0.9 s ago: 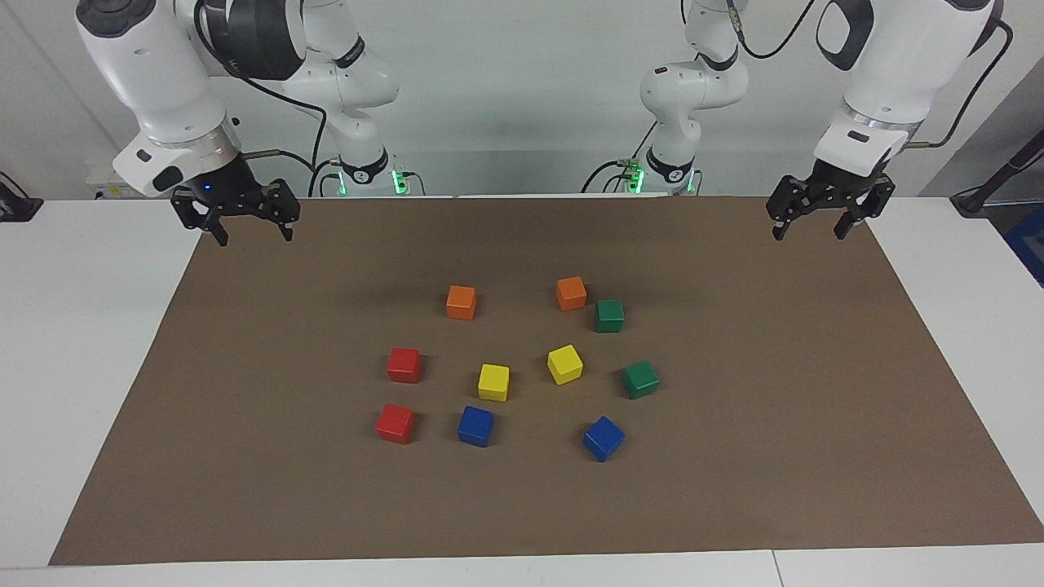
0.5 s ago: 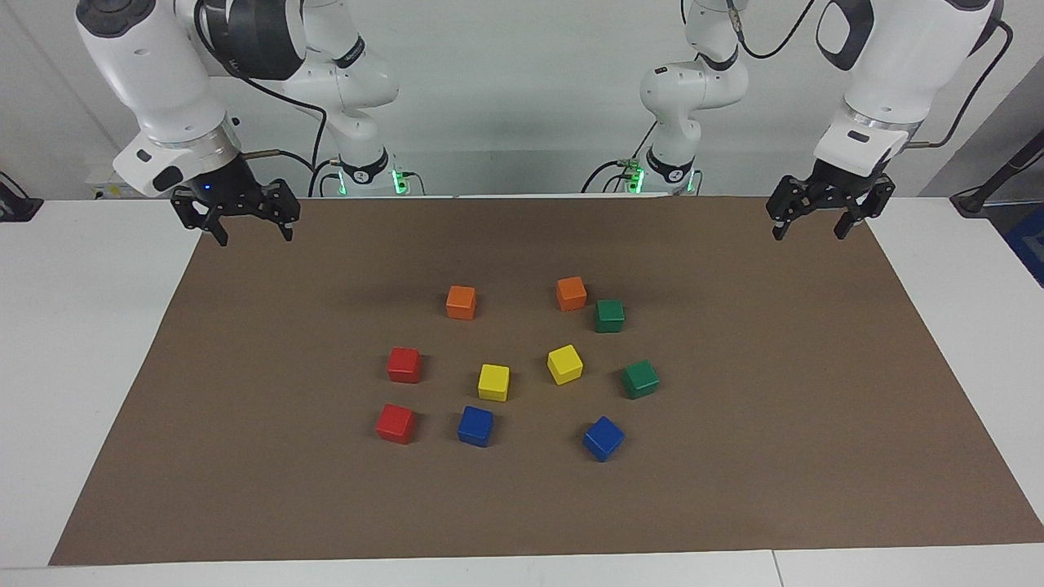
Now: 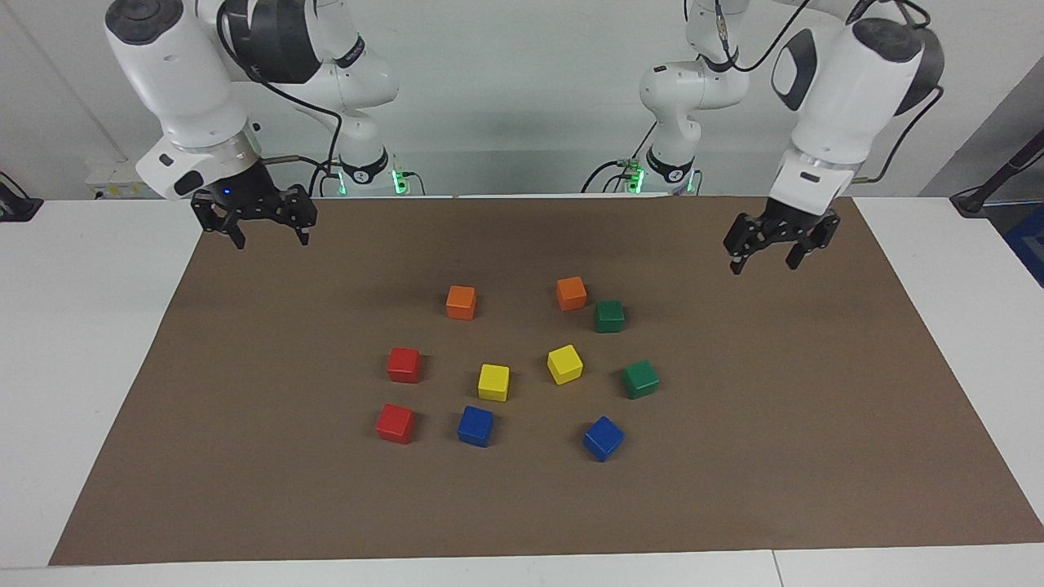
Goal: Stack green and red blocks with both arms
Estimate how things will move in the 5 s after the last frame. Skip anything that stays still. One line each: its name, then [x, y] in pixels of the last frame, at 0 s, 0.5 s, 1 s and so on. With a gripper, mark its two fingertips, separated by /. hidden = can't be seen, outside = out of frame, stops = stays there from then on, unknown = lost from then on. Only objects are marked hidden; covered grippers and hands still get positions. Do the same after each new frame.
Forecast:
red cube: [405, 365] [405, 365] [405, 365] [405, 365] [405, 365] [397, 365] [351, 359] [257, 349] [262, 369] stops
green cube: [608, 316] [608, 316] [608, 316] [608, 316] [608, 316] [660, 327] [767, 344] [766, 355] stops
robot's left gripper: [740, 269]/[791, 264] [649, 329]/[693, 326] [598, 328]/[640, 324] [595, 332]/[635, 326] [587, 328]/[623, 320] [644, 336]/[668, 331] [761, 353]/[787, 352] [753, 362]/[778, 361] [748, 361]/[791, 353] [640, 396]/[680, 377] [632, 403]/[667, 382]
robot's right gripper: [245, 244]/[303, 241] [340, 312]/[388, 322] [366, 350]/[410, 361] [385, 354]/[429, 360] [381, 364]/[421, 367] [389, 370]/[414, 372] [350, 362]/[377, 363] [244, 353]/[272, 353] [254, 375]/[281, 374] [234, 364]/[287, 364] [317, 387]/[369, 394]

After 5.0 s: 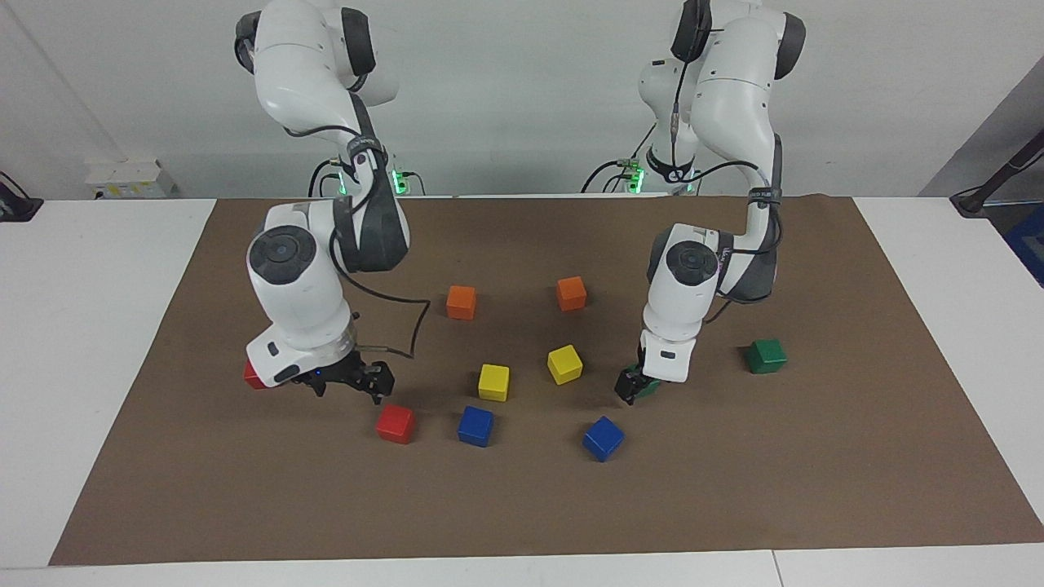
red cube: [396, 424] [396, 424] [394, 426] [392, 425] [374, 417] [281, 373] [252, 362] stops
green cube: [641, 378] [656, 372] [725, 339] [793, 334] [786, 344] stops
robot's left gripper: [631, 403]/[666, 381] [631, 394]/[652, 382] [717, 347]/[743, 340] [787, 343]/[814, 341] [769, 353]/[796, 352] [764, 355]/[790, 355] [761, 349]/[807, 348] [805, 260]/[860, 255] [791, 239]/[845, 237] [786, 240]/[840, 238] [780, 240]/[834, 239]
robot's right gripper: [322, 392]/[375, 399] [367, 432]/[417, 442] [369, 438]/[417, 447] [381, 441]/[408, 446] [366, 436]/[394, 439] [253, 382]/[283, 381] [241, 377]/[270, 376] [239, 380]/[268, 379] [230, 374]/[279, 373] [203, 319]/[262, 316] [206, 225]/[268, 221]

